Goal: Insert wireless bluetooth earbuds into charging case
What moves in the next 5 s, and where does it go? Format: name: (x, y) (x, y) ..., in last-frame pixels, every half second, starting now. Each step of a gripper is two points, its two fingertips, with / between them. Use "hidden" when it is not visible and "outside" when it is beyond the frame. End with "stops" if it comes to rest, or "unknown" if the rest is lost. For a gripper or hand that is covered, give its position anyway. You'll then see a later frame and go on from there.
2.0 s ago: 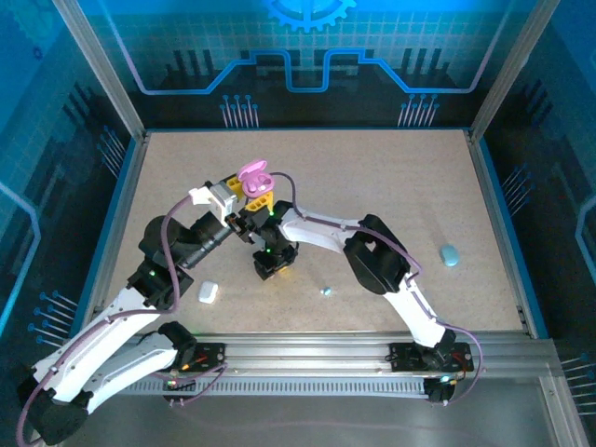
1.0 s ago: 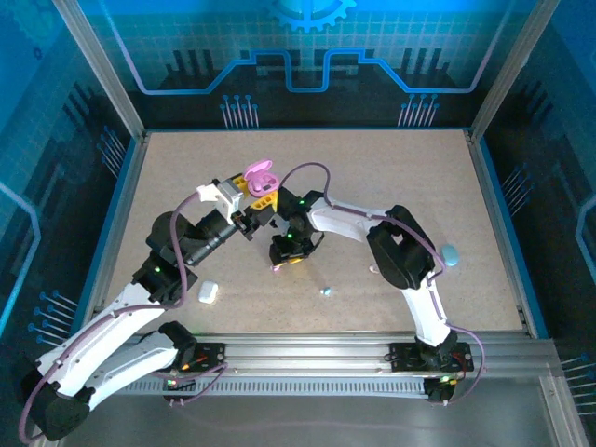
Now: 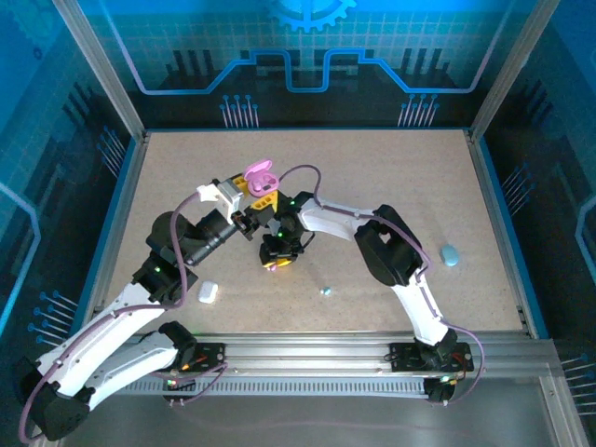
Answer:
pink earbud: (272, 267) (271, 268) (273, 269) (296, 265) (315, 262) (320, 277) (320, 278) (320, 278) (320, 278) (314, 273) (309, 269)
robot's right gripper: (264, 262)/(275, 262) (262, 263)/(272, 261) (265, 264)/(271, 262) (291, 259)/(296, 258) (313, 254)/(319, 254) (308, 254)/(315, 254) (314, 262)/(325, 263) (311, 276)/(323, 278) (307, 279)/(319, 280) (294, 271)/(304, 271) (294, 260)/(304, 260)

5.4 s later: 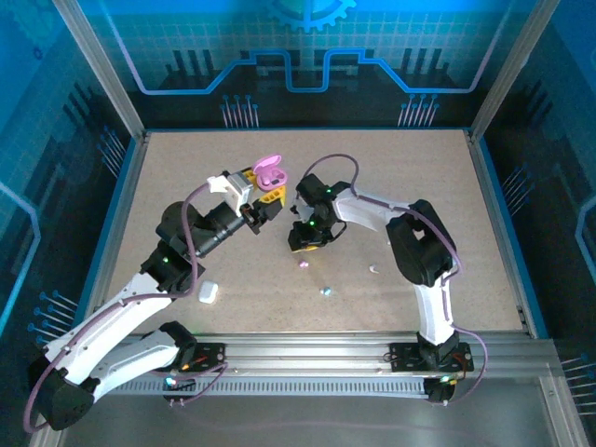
pink charging case: (270, 174) (270, 174) (271, 173) (272, 173) (272, 173) (273, 173) (273, 173) (273, 173) (289, 182) (310, 193) (316, 194)
pink earbud: (304, 264) (304, 264) (306, 275) (307, 276) (308, 277) (308, 277) (310, 276) (312, 275) (328, 242) (346, 200) (332, 198)
robot's left gripper: (268, 169)/(282, 183) (268, 169)/(282, 183) (269, 169)/(283, 183) (271, 170)/(284, 183) (270, 169)/(284, 182) (271, 169)/(284, 182) (270, 169)/(284, 183) (270, 169)/(284, 182) (287, 175)/(300, 187) (312, 190)/(321, 202) (319, 191)/(327, 204)
robot's right gripper: (293, 246)/(303, 246) (292, 256)/(300, 255) (296, 269)/(304, 267) (295, 269)/(303, 267) (293, 270)/(301, 265) (298, 279)/(304, 272) (303, 277)/(307, 272) (305, 275)/(307, 272) (335, 224)/(339, 224) (343, 189)/(345, 190) (330, 188)/(332, 188)

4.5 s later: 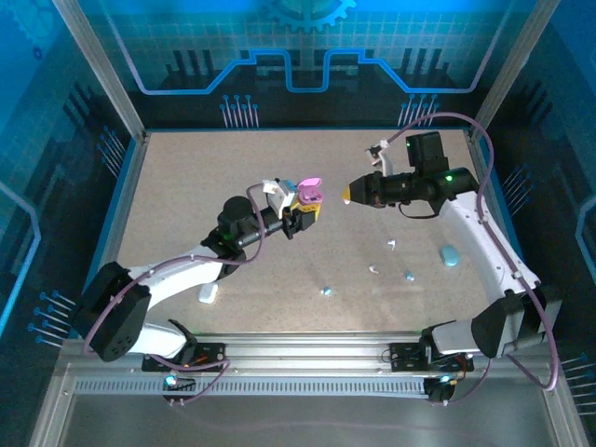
pink charging case: (310, 193) (316, 194) (319, 197) (319, 197) (319, 197) (319, 197) (319, 197) (319, 200) (319, 200) (334, 195) (332, 199)
pink earbud: (346, 200) (332, 198) (325, 199) (324, 200) (325, 200) (325, 201) (325, 202) hidden hidden hidden hidden
robot's left gripper: (310, 190)/(319, 201) (319, 191)/(326, 204) (321, 194)/(328, 207) (322, 195)/(328, 207) (322, 195)/(328, 207) (322, 194)/(328, 207) (322, 196)/(328, 209) (321, 194)/(328, 207) (321, 193)/(328, 206) (317, 188)/(330, 210) (280, 184)/(302, 203)
robot's right gripper: (343, 191)/(346, 192) (331, 189)/(333, 189) (324, 188)/(326, 189) (323, 192)/(327, 192) (323, 191)/(329, 191) (328, 186)/(336, 186) (322, 162)/(332, 165) (318, 189)/(328, 192) (315, 197)/(319, 201) (325, 190)/(327, 194) (335, 192)/(339, 196)

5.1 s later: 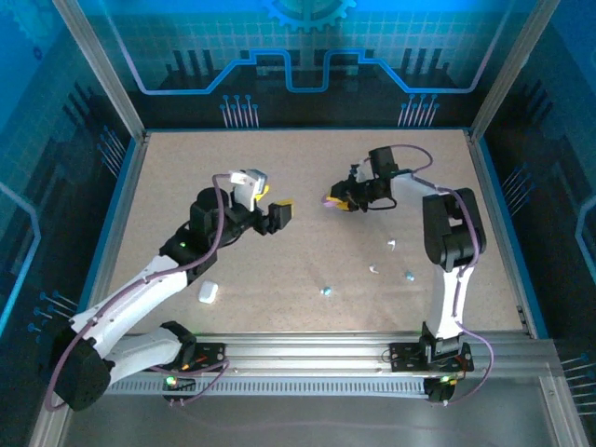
pink charging case: (332, 200) (327, 204) (323, 207) stops
white charging case: (208, 292) (208, 292) (208, 292) (209, 292) (211, 292) (213, 292) (220, 291) (223, 290) (237, 283) (289, 247) (306, 234)
robot's left gripper: (267, 186)/(290, 200) (251, 195)/(276, 203) (244, 201)/(269, 207) (216, 235)/(243, 229) (187, 284)/(216, 270) (201, 288)/(227, 280) (209, 290)/(230, 284) (211, 292)/(229, 287) (223, 283)/(238, 282) (288, 241)/(297, 252) (304, 223)/(309, 238)
robot's right gripper: (329, 195)/(333, 200) (315, 202)/(319, 205) (314, 204)/(325, 210) (328, 187)/(344, 195) (320, 195)/(337, 201) (320, 197)/(336, 202) (320, 198)/(337, 203) (321, 200)/(337, 206) (322, 203)/(338, 209) (346, 187)/(359, 194) (322, 204)/(330, 208)

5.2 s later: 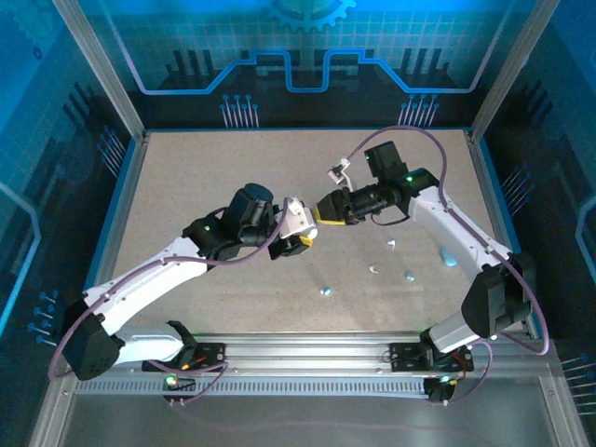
white charging case: (308, 231) (308, 231) (310, 224) (312, 218) (315, 206) (320, 192) (319, 190) (318, 190) (317, 193) (316, 199) (314, 205)
robot's left gripper: (304, 223)/(309, 238) (304, 223)/(309, 239) (304, 222)/(309, 239) (293, 208)/(307, 235) (301, 192)/(312, 210) (319, 181)/(320, 189) (321, 182)/(321, 189) (322, 186)/(323, 191) (318, 189)/(319, 195) (318, 202)/(320, 209) (318, 205)/(320, 213)
robot's right gripper: (311, 214)/(319, 217) (306, 222)/(312, 224) (306, 224)/(310, 225) (312, 213)/(314, 213) (323, 187)/(324, 186) (326, 186)/(326, 183) (327, 184)/(327, 181) (325, 187)/(325, 183) (323, 188)/(325, 182) (321, 188)/(327, 182) (315, 198)/(321, 188)

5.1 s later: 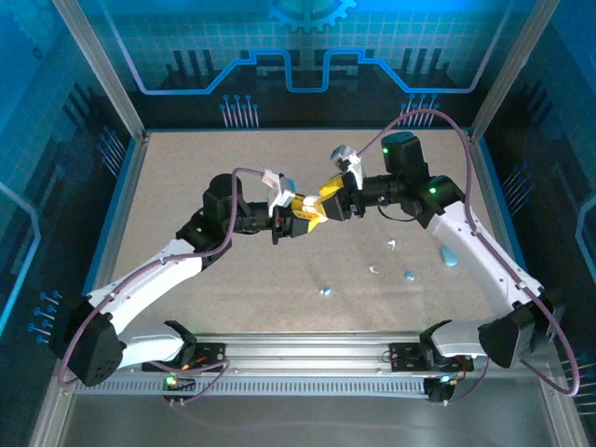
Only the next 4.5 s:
white charging case: (314, 207) (314, 211) (317, 210) (313, 204) (308, 201) (302, 201) (299, 201) stops
robot's left gripper: (318, 207)/(320, 215) (317, 210)/(319, 220) (318, 210)/(319, 218) (314, 206)/(317, 213) (308, 200)/(311, 207) (301, 201)/(304, 208) stops
robot's right gripper: (315, 199)/(320, 188) (318, 202)/(319, 197) (325, 197)/(329, 187) (347, 177)/(356, 170) (371, 221)/(381, 226) (373, 252)/(385, 259) (377, 241)/(404, 258) (377, 241)/(400, 256) (386, 234)/(402, 242) (386, 233)/(398, 237)

